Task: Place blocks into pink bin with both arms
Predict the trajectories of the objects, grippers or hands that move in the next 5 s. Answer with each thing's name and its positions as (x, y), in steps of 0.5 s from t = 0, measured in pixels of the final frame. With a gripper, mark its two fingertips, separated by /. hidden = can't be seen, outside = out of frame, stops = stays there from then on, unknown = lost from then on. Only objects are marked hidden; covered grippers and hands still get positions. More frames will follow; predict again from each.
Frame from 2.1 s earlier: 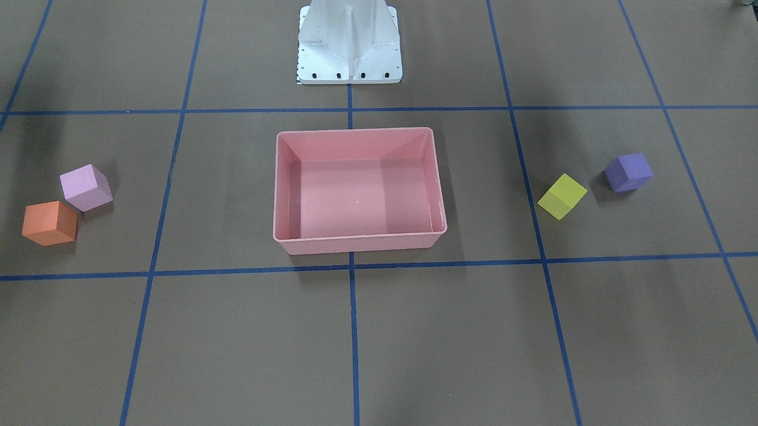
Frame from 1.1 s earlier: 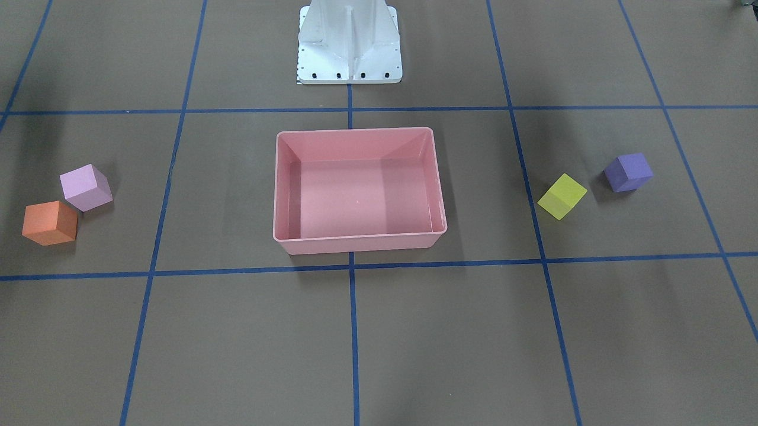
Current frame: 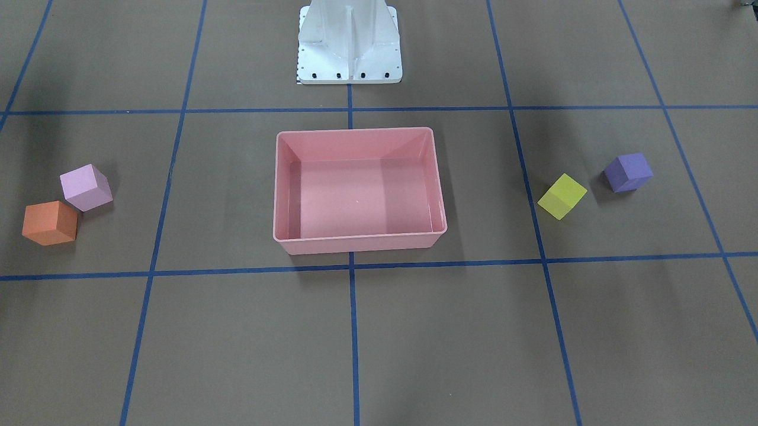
light pink block: (86, 188) (86, 188) (86, 188) (86, 188) (86, 188) (86, 188) (86, 188) (90, 189) (96, 190) (102, 190) (172, 190)
robot's left gripper: outside outside outside outside outside outside outside outside outside outside outside/(744, 156)
robot's right gripper: outside outside (41, 160)/outside (69, 159)/(26, 172) (80, 169)/(36, 182) (92, 173)/(49, 186) (99, 173)/(56, 187) (99, 176)/(60, 189) (96, 179)/(69, 188) (108, 177)/(83, 184) (191, 186)/(166, 190)

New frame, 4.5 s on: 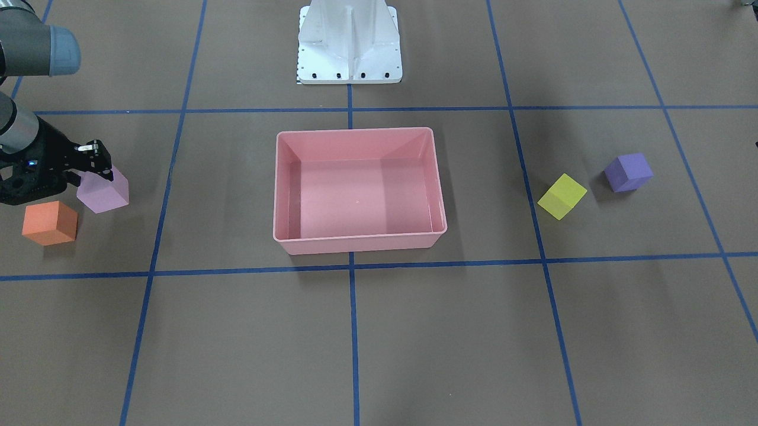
light pink block: (103, 191) (179, 190) (255, 190) (297, 189) (308, 187) (315, 191) (325, 204) stops
yellow block: (563, 196) (563, 196) (563, 196) (563, 196) (563, 196) (562, 196) (561, 196) (563, 195) (553, 191) (515, 181) (472, 173)
robot's left gripper: outside outside/(739, 158) (701, 172)/(671, 177) (633, 180)/(603, 191) (589, 179)/(560, 194) (587, 180)/(558, 196) (584, 180)/(556, 197) (582, 182)/(556, 197) (575, 184)/(557, 195) (549, 165)/(533, 174) (487, 164)/(471, 173)
robot's right gripper: (112, 178)/(87, 185) (202, 186)/(178, 190) (280, 183)/(255, 184) (315, 177)/(291, 177) (321, 177)/(298, 177) (329, 182)/(304, 181) (336, 182)/(295, 181) (337, 181)/(296, 181) (334, 181)/(293, 181) (295, 179)/(253, 179) (224, 198)/(183, 193)

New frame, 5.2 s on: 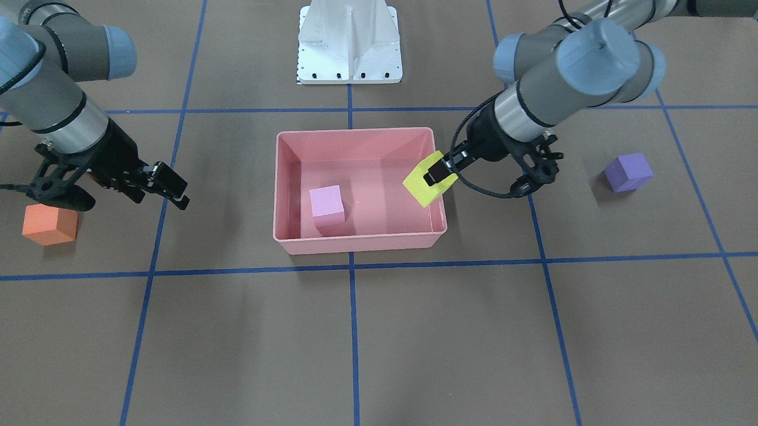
orange block: (50, 222) (50, 222) (50, 222) (50, 222) (50, 222) (50, 222) (50, 223) (51, 224) (78, 224) (135, 211) (224, 182)
yellow block: (430, 179) (403, 180) (393, 181) (391, 182) (388, 185) stops
robot's left gripper: (453, 168)/(436, 178) (411, 170)/(394, 180) (406, 170)/(389, 180) (407, 170)/(388, 180) (411, 167)/(385, 181) (414, 164)/(382, 181) (413, 163)/(382, 180) (414, 160)/(381, 175) (491, 145)/(456, 148) (618, 151)/(577, 146) (694, 169)/(651, 165)
robot's right gripper: (187, 206)/(146, 200) (108, 212)/(63, 208) (77, 204)/(29, 203) (71, 206)/(22, 209) (66, 213)/(16, 219) (65, 218)/(16, 224) (68, 223)/(21, 228) (68, 222)/(39, 226) (96, 225)/(68, 228) (204, 194)/(177, 193) (309, 156)/(284, 153)

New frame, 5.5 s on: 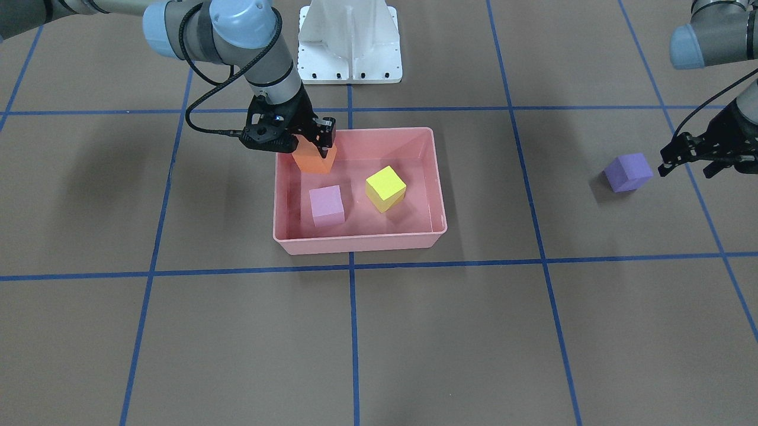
orange block: (314, 153) (321, 160) (327, 167) (334, 174) stops
purple block: (628, 173) (628, 173) (628, 173) (628, 173) (628, 173) (628, 173) (627, 173) (627, 174) (551, 166) (462, 156) (403, 153)
robot's left gripper: (704, 175)/(661, 173) (700, 176)/(659, 178) (666, 171)/(628, 176) (649, 167)/(612, 172) (650, 165)/(613, 171) (653, 163)/(617, 170) (652, 164)/(618, 172) (637, 170)/(616, 175) (578, 170)/(559, 177) (478, 148)/(460, 156) (413, 143)/(394, 151)
robot's right gripper: (324, 156)/(301, 153) (329, 159)/(305, 157) (341, 158)/(301, 155) (337, 160)/(296, 158) (335, 162)/(294, 159) (332, 162)/(290, 159) (320, 157)/(278, 155) (296, 156)/(255, 153) (205, 165)/(165, 159) (129, 173)/(87, 169) (122, 176)/(80, 172)

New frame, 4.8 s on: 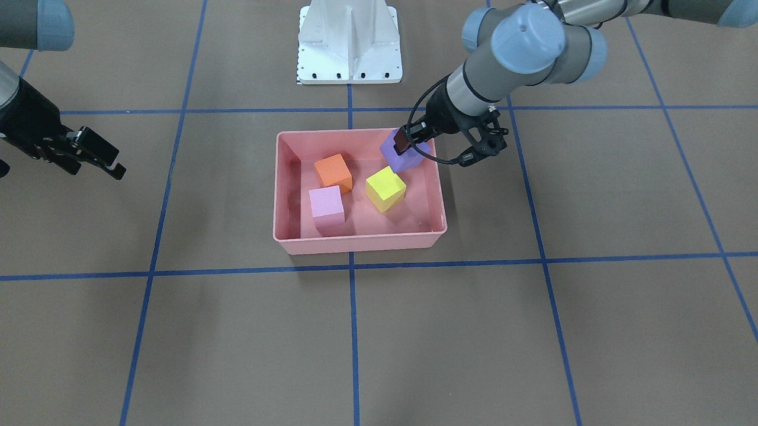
robot's left gripper: (424, 142)/(405, 149) (413, 146)/(393, 154) (424, 140)/(390, 154) (480, 135)/(447, 145) (606, 133)/(568, 132) (733, 149)/(688, 141) outside/(724, 149) stops
robot's right gripper: (122, 176)/(80, 172) (121, 177)/(79, 172) (118, 177)/(76, 173) (72, 180)/(29, 177) outside outside outside outside stops

